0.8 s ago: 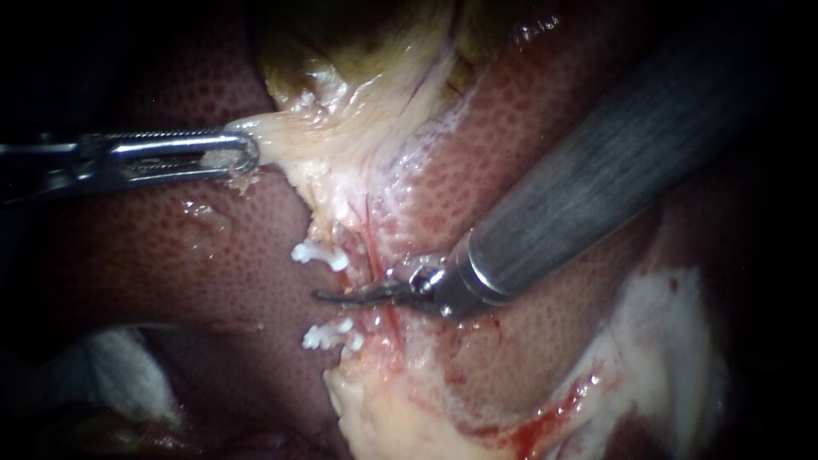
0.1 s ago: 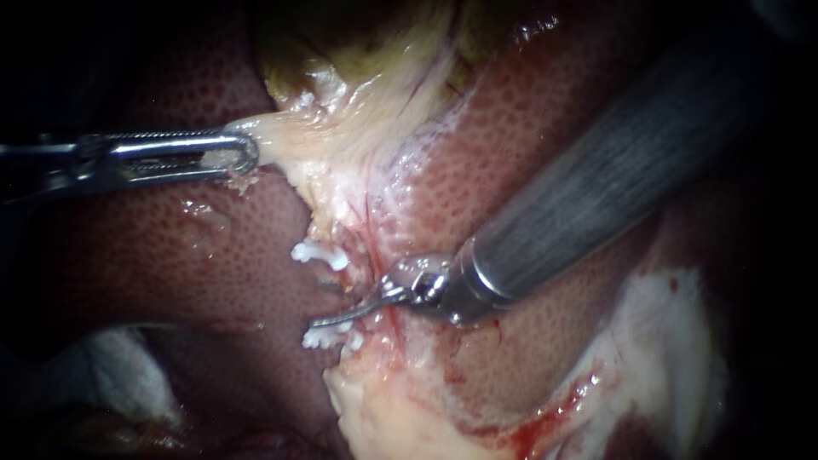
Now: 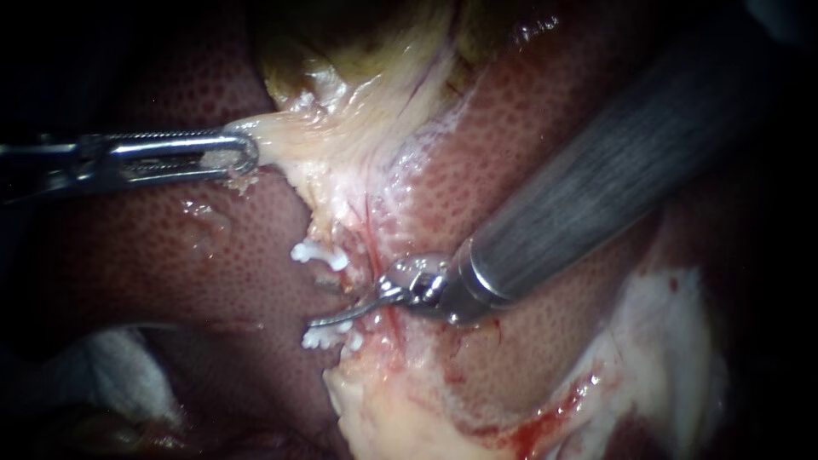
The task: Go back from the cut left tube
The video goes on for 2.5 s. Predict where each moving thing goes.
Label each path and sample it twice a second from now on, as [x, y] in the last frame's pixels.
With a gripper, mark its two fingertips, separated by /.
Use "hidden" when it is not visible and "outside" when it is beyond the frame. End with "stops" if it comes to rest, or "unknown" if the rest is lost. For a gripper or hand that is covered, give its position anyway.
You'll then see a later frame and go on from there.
gallbladder with pale neck: [363, 77] [363, 77] [363, 77] [373, 79] [385, 80] [392, 79]
left gripper: [253, 144]/[254, 158] [253, 144]/[254, 158] [255, 143]/[257, 157] [288, 158]/[290, 172] [339, 175]/[340, 188] [377, 184]/[378, 197]
right gripper (scissors): [309, 322]/[309, 325] [359, 310]/[357, 355] [462, 251]/[468, 308] [492, 232]/[500, 295] stops

